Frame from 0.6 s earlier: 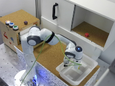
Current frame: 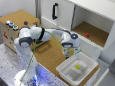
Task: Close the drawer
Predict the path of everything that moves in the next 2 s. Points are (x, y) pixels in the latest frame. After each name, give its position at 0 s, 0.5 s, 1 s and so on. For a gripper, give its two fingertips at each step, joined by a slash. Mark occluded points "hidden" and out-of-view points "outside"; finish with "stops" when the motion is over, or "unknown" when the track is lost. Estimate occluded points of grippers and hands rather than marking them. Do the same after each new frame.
gripper: (78, 55)/(77, 49) (71, 50)/(68, 45) (64, 45)/(60, 41) (59, 43)/(55, 39) (58, 43)/(53, 39)

